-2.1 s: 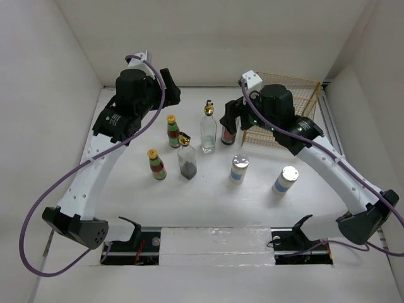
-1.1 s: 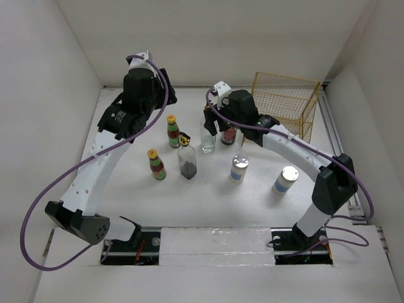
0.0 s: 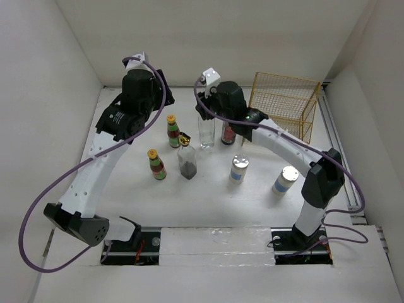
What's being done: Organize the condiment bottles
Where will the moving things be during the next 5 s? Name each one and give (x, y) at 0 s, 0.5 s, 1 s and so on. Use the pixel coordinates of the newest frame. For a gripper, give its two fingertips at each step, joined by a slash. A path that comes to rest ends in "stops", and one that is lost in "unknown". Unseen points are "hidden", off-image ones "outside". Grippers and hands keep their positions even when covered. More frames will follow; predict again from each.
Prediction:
empty glass bottle with gold spout: (206, 124) (246, 86) (277, 55) (277, 59) (277, 64) (268, 90) stops
gold-spout glass bottle with dark contents: (187, 158) (187, 158) (187, 158) (187, 158) (187, 158) (187, 158) (187, 158) (187, 158) (187, 158) (187, 158) (188, 147)
robot's left gripper: (154, 96)/(170, 91) (156, 96)/(172, 92) (157, 98)/(172, 93) (158, 98)/(173, 94) (158, 98)/(174, 94) (161, 100)/(176, 96) (162, 99)/(178, 95) (165, 92)/(169, 90) (155, 90)/(170, 85) (153, 94)/(169, 89) (154, 96)/(169, 91)
robot's right gripper: (196, 106)/(203, 102) (248, 8)/(258, 6) (280, 10)/(290, 10) (279, 19)/(289, 19) (276, 30)/(285, 30) (265, 66)/(273, 66) (265, 56)/(285, 56) (242, 78)/(245, 76) (191, 154)/(200, 137) (177, 149)/(186, 134) (179, 126)/(184, 120)

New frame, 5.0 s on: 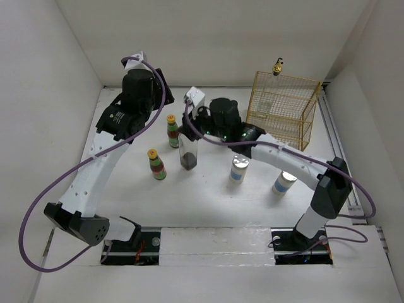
gold-spout glass bottle with dark contents: (188, 147) (284, 75) (306, 63) (305, 65) (304, 65) (301, 63) (286, 83) (280, 94) stops
robot's left gripper: (154, 96)/(169, 91) (155, 88)/(171, 83) (158, 90)/(174, 86) (160, 92)/(175, 87) (161, 92)/(176, 88) stops
robot's right gripper: (179, 126)/(184, 120) (296, 21)/(309, 19) (311, 42)/(321, 43) (315, 30)/(325, 31) (308, 28)/(317, 29) (307, 22)/(317, 22) (284, 61)/(292, 61) (276, 70)/(290, 70) (288, 50)/(308, 50) (230, 109)/(247, 99) (222, 113)/(236, 105)

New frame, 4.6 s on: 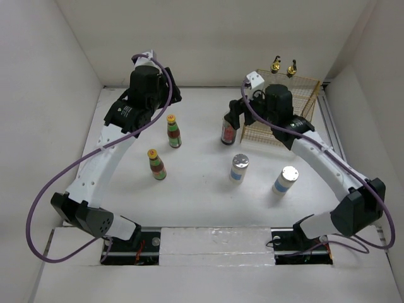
red-label bottle with black cap: (230, 125) (230, 125) (260, 96) (293, 80) (318, 79) (317, 77) (308, 87) (303, 94) (297, 101) stops
robot's left gripper: (163, 95)/(179, 90) (162, 95)/(178, 91) (164, 96)/(180, 92) (165, 96)/(181, 92) (168, 96)/(183, 92) (168, 96)/(183, 92) (168, 96)/(183, 92) (168, 96)/(184, 92) (169, 96)/(184, 92) (170, 97)/(185, 93) (175, 102)/(181, 101)
robot's right gripper: (226, 116)/(242, 105) (224, 112)/(234, 107) (226, 101)/(232, 98) (316, 51)/(326, 51) (331, 47)/(340, 49) (334, 40)/(343, 41) (316, 57)/(325, 58) (310, 64)/(318, 65) (299, 82)/(307, 83) (297, 78)/(316, 80) (242, 141)/(258, 132)

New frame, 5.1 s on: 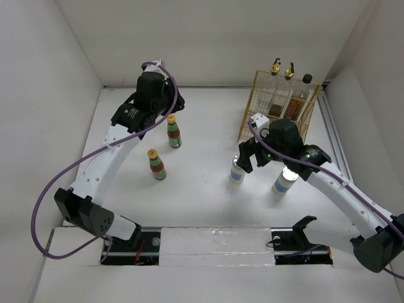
blue-label shaker with silver lid: (239, 169) (237, 169) (253, 108) (265, 99) (261, 106) (260, 112) stops
blue-label shaker with silver lid: (285, 180) (285, 180) (285, 180) (285, 180) (285, 180) (285, 180) (285, 180) (286, 174) (287, 167) (290, 123) (291, 108)
robot's left gripper: (174, 103)/(183, 100) (172, 105)/(186, 102) (171, 105)/(185, 102) (169, 104)/(184, 101) (169, 104)/(183, 101) (169, 104)/(184, 101) (171, 106)/(185, 103) (170, 120)/(184, 117) (169, 123)/(183, 120) (169, 123)/(183, 120) (172, 119)/(186, 116)
robot's right gripper: (237, 162)/(254, 150) (231, 169)/(242, 160) (247, 108)/(261, 103) (264, 91)/(278, 90) (257, 100)/(271, 98) (251, 100)/(270, 97) (287, 133)/(312, 135) (281, 168)/(304, 172) (281, 167)/(298, 168) (290, 101)/(307, 103) (291, 94)/(306, 96)

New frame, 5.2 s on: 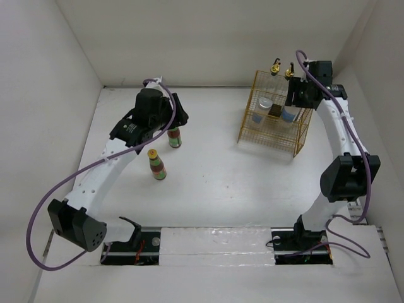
blue-label shaker with silver lid: (290, 111) (286, 119) stops
green-label sauce bottle with yellow cap: (174, 133) (174, 133) (174, 133) (174, 133) (176, 133) (198, 125) (264, 90) (261, 115) (259, 120) (260, 123) (260, 123)
robot's left gripper: (173, 119)/(187, 116) (174, 113)/(189, 110) (164, 87)/(176, 82) (124, 91)/(142, 77) (131, 100)/(150, 87) (137, 102)/(155, 91) (159, 96)/(177, 88) (161, 95)/(179, 87) (162, 96)/(180, 88) (163, 96)/(181, 89) (159, 94)/(170, 88)
robot's right gripper: (287, 103)/(302, 105) (279, 112)/(299, 113) (239, 93)/(240, 93) (175, 140)/(186, 126) (165, 124)/(170, 118) (191, 109)/(197, 104) (265, 74)/(273, 71) (262, 95)/(269, 93) (256, 103)/(264, 101) (252, 109)/(269, 105) (202, 124)/(206, 119)

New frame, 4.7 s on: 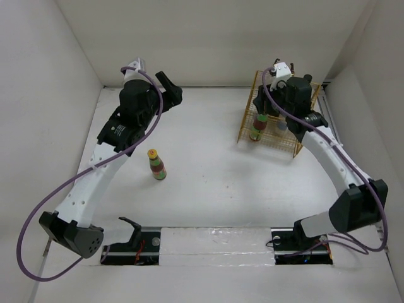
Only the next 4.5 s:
green-label sauce bottle with yellow cap: (157, 165) (157, 165) (157, 165) (182, 150) (271, 104) (289, 112) (291, 120) (284, 127) stops
robot's left gripper: (162, 97)/(180, 89) (142, 90)/(162, 78) (125, 92)/(147, 77) (130, 99)/(151, 85) (164, 102)/(189, 96) (182, 102)/(207, 101) (194, 106)/(219, 108) (194, 107)/(219, 109) (191, 101)/(217, 103) unknown
robot's right gripper: (254, 101)/(263, 97) (172, 163)/(179, 145) (147, 169)/(154, 149) (156, 158)/(159, 151) (275, 80)/(284, 76) (291, 95)/(300, 94) (290, 98)/(298, 97) (280, 111)/(289, 110) (286, 97)/(310, 98) unknown

